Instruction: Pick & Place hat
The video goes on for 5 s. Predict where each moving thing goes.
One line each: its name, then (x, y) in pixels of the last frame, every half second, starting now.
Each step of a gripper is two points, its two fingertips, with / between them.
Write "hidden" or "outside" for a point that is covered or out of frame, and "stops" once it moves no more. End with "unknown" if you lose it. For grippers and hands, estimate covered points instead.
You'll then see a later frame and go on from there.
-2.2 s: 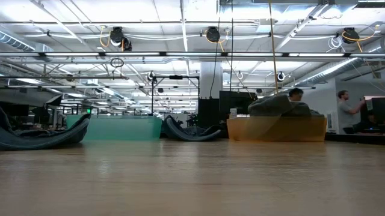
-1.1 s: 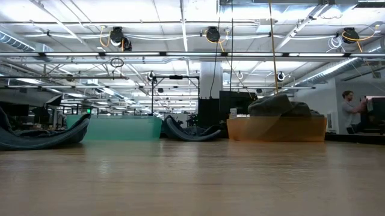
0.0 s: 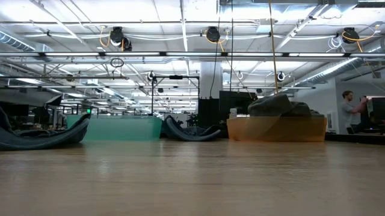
dark blue denim cap: hidden (167, 3) (190, 2) (196, 1) (198, 2) (191, 2) (189, 3) (186, 4) (167, 26) (151, 51) (144, 67)
robot's left gripper: outside outside outside outside outside outside outside outside outside (156, 2)/(156, 2) (155, 32)/(155, 32)

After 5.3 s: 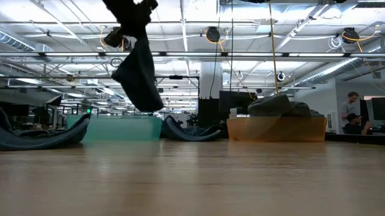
dark blue denim cap: (139, 77) (140, 88) (129, 101) (112, 105) (103, 105) (100, 106) (100, 107) (100, 107) (103, 109) (108, 111) (112, 112)
robot's left gripper: (149, 45)/(149, 45) (150, 58)/(150, 58) (132, 75)/(132, 75) (112, 84)/(112, 84) (113, 83)/(108, 86) (111, 82)/(97, 91) (103, 76)/(98, 92) (95, 59)/(107, 69) (84, 75)/(104, 81) (106, 106)/(122, 113) (126, 108)/(136, 115)
robot's right gripper: outside outside/(223, 0) outside/(223, 1) outside/(223, 1) (218, 3)/(223, 6) (218, 4)/(223, 6) (218, 4)/(223, 7) (218, 8)/(223, 11) (217, 9)/(223, 12) (218, 11)/(223, 13) (218, 15)/(223, 17)

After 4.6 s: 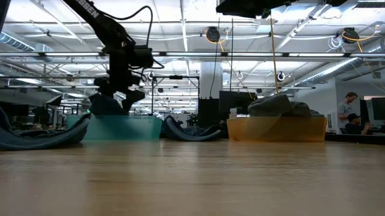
robot's left gripper: (112, 108)/(127, 115) (127, 107)/(136, 115) (125, 105)/(136, 114) (116, 107)/(128, 116) (116, 88)/(128, 96) (124, 73)/(134, 72) (127, 69)/(136, 66) (123, 70)/(130, 61) (117, 71)/(124, 60) (115, 70)/(122, 56) (120, 68)/(128, 54)
robot's right gripper: (218, 11)/(223, 13) (218, 17)/(224, 19) (219, 24)/(225, 25) (221, 31)/(227, 32) (220, 31)/(226, 31) (217, 27)/(223, 32) (215, 22)/(223, 28) (220, 37)/(223, 33) (220, 60)/(220, 46) (228, 111)/(217, 93) (224, 111)/(214, 100)

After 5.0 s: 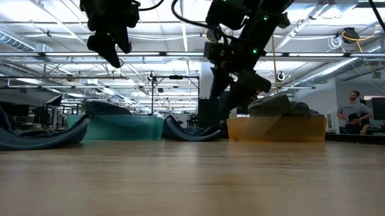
dark blue denim cap: (191, 131) (191, 131) (191, 131) (191, 131) (192, 131) (195, 130) (199, 129) (200, 110) (196, 64) (201, 44) (206, 23)
robot's left gripper: (120, 68)/(128, 54) (121, 67)/(126, 53) (129, 65)/(137, 51) (129, 65)/(137, 51) (129, 65)/(138, 50) (127, 64)/(133, 48) (127, 64)/(133, 48) (128, 64)/(132, 50) (127, 67)/(132, 58) (147, 58)/(152, 52) (171, 35)/(177, 23)
robot's right gripper: (224, 111)/(214, 100) (223, 113)/(213, 104) (224, 113)/(214, 103) (224, 135)/(213, 123) (218, 139)/(205, 125) (213, 140)/(208, 135) (213, 138)/(213, 138) (206, 102)/(206, 102) (203, 45)/(203, 45) (207, 17)/(207, 17) outside

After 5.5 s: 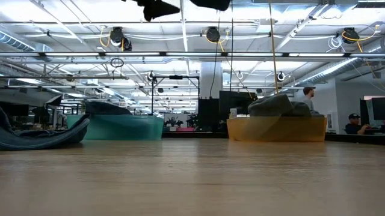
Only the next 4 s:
dark blue denim cap: (211, 2) hidden hidden hidden hidden (182, 3) (143, 15) (127, 23) (130, 35)
robot's left gripper: (180, 11)/outside outside outside outside outside outside outside outside (142, 9)/(142, 9)
robot's right gripper: outside outside outside outside outside outside outside (230, 4)/(235, 8) outside

